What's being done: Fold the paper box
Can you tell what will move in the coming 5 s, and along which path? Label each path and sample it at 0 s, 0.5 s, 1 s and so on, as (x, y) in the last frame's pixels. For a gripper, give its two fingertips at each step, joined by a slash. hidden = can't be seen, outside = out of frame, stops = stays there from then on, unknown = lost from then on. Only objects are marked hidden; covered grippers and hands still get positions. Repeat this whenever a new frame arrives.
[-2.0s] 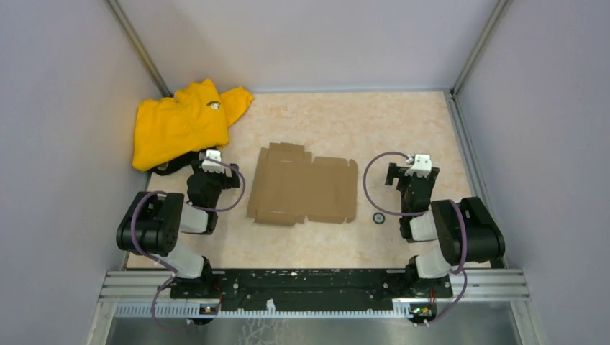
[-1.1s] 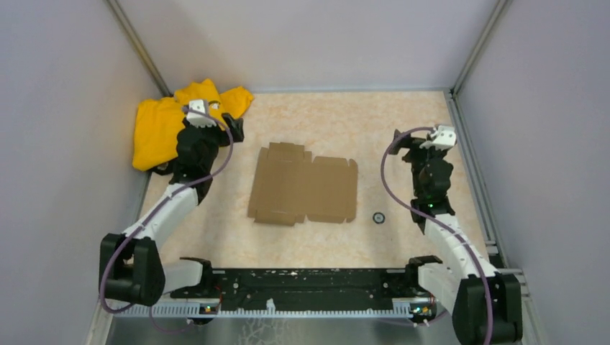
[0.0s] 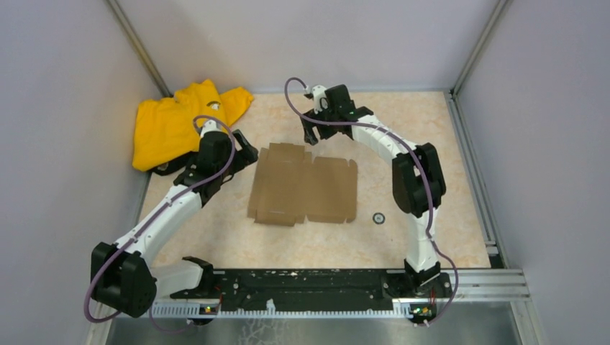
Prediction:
flat brown cardboard box blank: (301, 187) (301, 187) (301, 187) (300, 186) (296, 185) (301, 186) (307, 185) (310, 183) stops
robot's left gripper: (235, 161)/(255, 150) (236, 173)/(258, 161) (236, 178)/(258, 166) (234, 179)/(256, 167) (234, 182)/(256, 170) (234, 182)/(255, 170) (238, 182)/(259, 170) (241, 181)/(261, 170) (244, 184)/(264, 172) (251, 181)/(252, 180) (256, 190)/(256, 190)
robot's right gripper: (306, 139)/(321, 130) (310, 145)/(317, 139) (305, 154)/(316, 143) (303, 162)/(311, 153) (305, 159)/(307, 158) (314, 162)/(315, 162) (337, 172)/(338, 172) (344, 176)/(344, 177) (337, 166)/(362, 171) (359, 177)/(360, 177) (357, 177)/(358, 177)

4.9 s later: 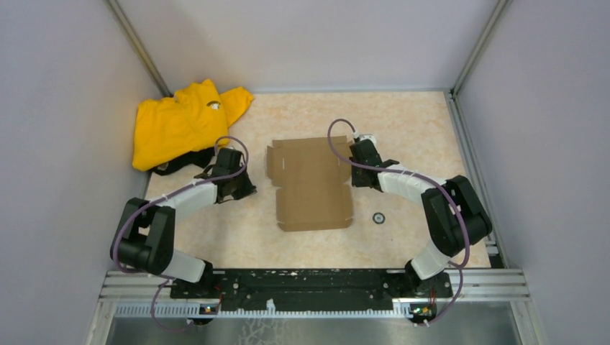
robot's left gripper: (255, 190)/(255, 190) (265, 189)/(265, 189) (270, 189)/(270, 189) (269, 184)/(269, 184) (272, 181)/(272, 181) (278, 178)/(278, 178) (281, 177)/(281, 177) (284, 176)/(284, 176) (291, 181)/(291, 181) (286, 182)/(287, 182) (260, 131)/(274, 125)
robot's right gripper: (358, 180)/(359, 180) (356, 171)/(356, 171) (352, 173)/(352, 173) (350, 174)/(351, 174) (348, 175)/(349, 175) (345, 174)/(345, 174) (340, 174)/(340, 174) (338, 178)/(339, 178) (336, 177)/(336, 177) (337, 178)/(338, 178) (345, 130)/(351, 130)

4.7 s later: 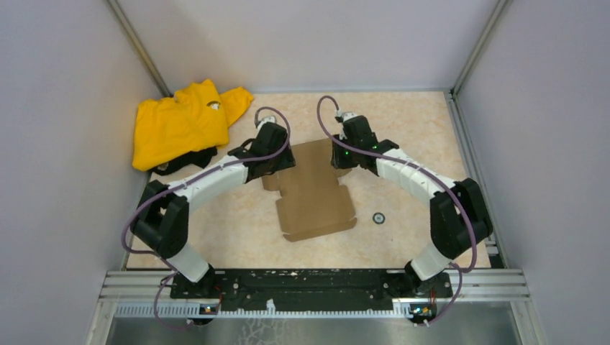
robot's left gripper: (279, 163)/(293, 160) (252, 133)/(252, 133) (252, 142)/(252, 142) (251, 149)/(251, 149) (253, 149)/(253, 149) (257, 154)/(257, 154) (260, 156)/(260, 156) (264, 152)/(264, 152) (273, 147)/(273, 147) (269, 147)/(269, 147) (244, 148)/(244, 148)
robot's right gripper: (333, 162)/(338, 161) (351, 116)/(353, 116) (347, 127)/(348, 127) (337, 137)/(338, 137) (333, 140)/(335, 140) (333, 142)/(334, 142) (334, 144)/(336, 144) (335, 143)/(336, 143) (330, 146)/(332, 146) stops

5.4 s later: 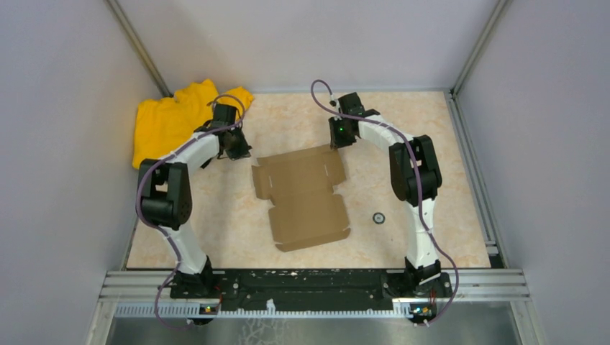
robot's left gripper: (249, 155)/(249, 155) (253, 158)/(253, 158) (257, 160)/(257, 160) (266, 157)/(266, 157) (270, 156)/(270, 156) stops
robot's right gripper: (331, 148)/(334, 148) (337, 147)/(339, 146) (336, 146)/(338, 146) (335, 146)/(336, 146) (333, 146)/(335, 146) (331, 147)/(332, 147) (333, 147)/(334, 147) (351, 151)/(353, 151) (348, 157)/(349, 157) (343, 157)/(344, 157) (339, 153)/(340, 153)

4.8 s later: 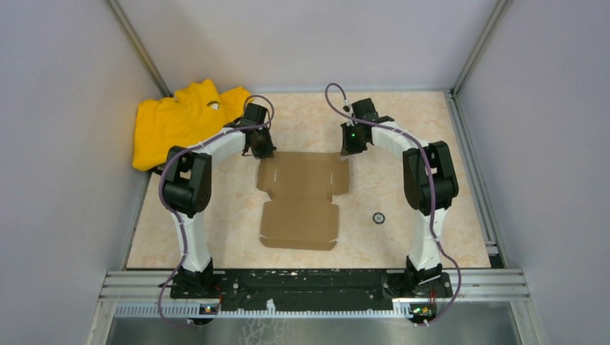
robot's right gripper: (341, 155)/(342, 154) (336, 152)/(337, 152) (333, 149)/(335, 149) (354, 152)/(355, 152) (348, 154)/(349, 154) (340, 154)/(341, 154) (348, 151)/(349, 151) (348, 156)/(349, 156) (342, 155)/(343, 155) (338, 154)/(339, 154) (335, 153)/(336, 153)

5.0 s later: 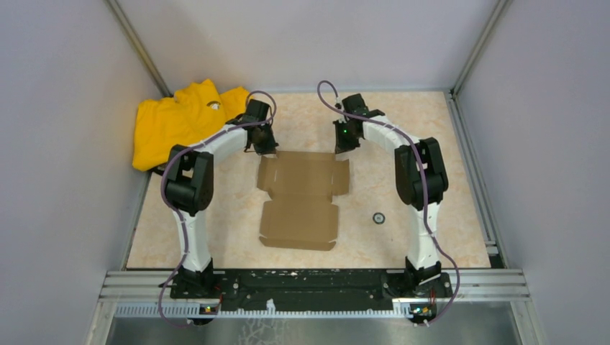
robot's left gripper: (275, 151)/(275, 151) (276, 153)/(276, 153) (277, 152)/(277, 152) (277, 152)/(277, 152) (280, 153)/(280, 153) (283, 154)/(283, 154) (289, 155)/(289, 155) (281, 137)/(287, 135) (257, 137)/(279, 130) (253, 155)/(276, 147) (249, 162)/(273, 153)
robot's right gripper: (335, 153)/(336, 153) (332, 154)/(333, 154) (330, 153)/(331, 153) (328, 155)/(329, 155) (325, 159)/(326, 159) (325, 159)/(326, 159) (325, 159)/(326, 159) (325, 152)/(334, 151) (336, 149)/(363, 146) (321, 153)/(344, 149) (317, 137)/(330, 128)

